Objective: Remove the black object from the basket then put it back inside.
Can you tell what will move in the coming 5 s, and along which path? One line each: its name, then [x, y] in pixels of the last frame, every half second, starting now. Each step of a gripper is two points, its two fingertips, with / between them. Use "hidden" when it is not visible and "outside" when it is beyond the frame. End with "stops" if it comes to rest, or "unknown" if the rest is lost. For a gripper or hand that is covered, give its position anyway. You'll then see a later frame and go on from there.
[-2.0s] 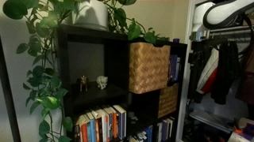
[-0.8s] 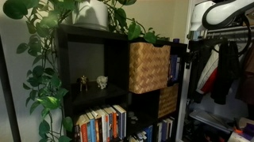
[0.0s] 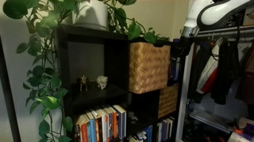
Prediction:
black cloth item: hidden hidden hidden hidden hidden hidden [159, 44] [159, 41] [160, 37] [161, 34] [159, 33]
gripper: [181, 61]/[173, 63] [175, 53]/[168, 54] [170, 43]/[164, 45] [160, 44]/[155, 46] [155, 47]/[151, 49] [154, 48]/[151, 49] [156, 46]/[156, 47] [159, 38]/[159, 38] [163, 30]/[163, 31] [163, 26]/[162, 26] [163, 30]/[162, 30]

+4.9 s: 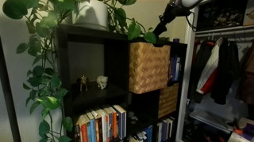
black cloth item: [158, 32] [161, 36] stops
gripper: [163, 27]/[162, 27] [163, 36]/[162, 36] [163, 38]/[159, 38] [165, 35]/[157, 35] [170, 33]/[161, 33] [173, 30]/[164, 31] [171, 33]/[162, 34] [167, 35]/[159, 36] [163, 37]/[157, 38] [160, 38]/[157, 39] [158, 38]/[158, 38]

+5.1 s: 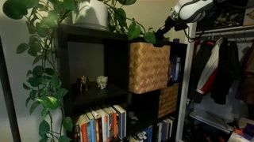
black cloth item: [160, 37] [161, 37] [163, 36] [163, 37] [161, 40] [159, 42] [157, 44] hidden hidden hidden hidden
gripper: [159, 37]/[158, 37] [162, 35]/[162, 35] [167, 35]/[166, 35] [166, 36]/[166, 36] [161, 40]/[160, 40] [156, 41]/[156, 41] [156, 43]/[155, 45] [158, 41]/[157, 44] [160, 40]/[158, 42] [162, 37]/[159, 39] [163, 33]/[160, 36]

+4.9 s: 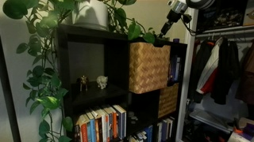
gripper: [163, 35]/[160, 37] [161, 33]/[158, 36] [158, 37]/[155, 40] [156, 39]/[154, 40] [155, 38]/[155, 39] [157, 40]/[157, 40] [160, 49]/[160, 49] [158, 49]/[157, 49] [161, 44]/[158, 45] [168, 38]/[163, 39] [177, 42]/[171, 43]

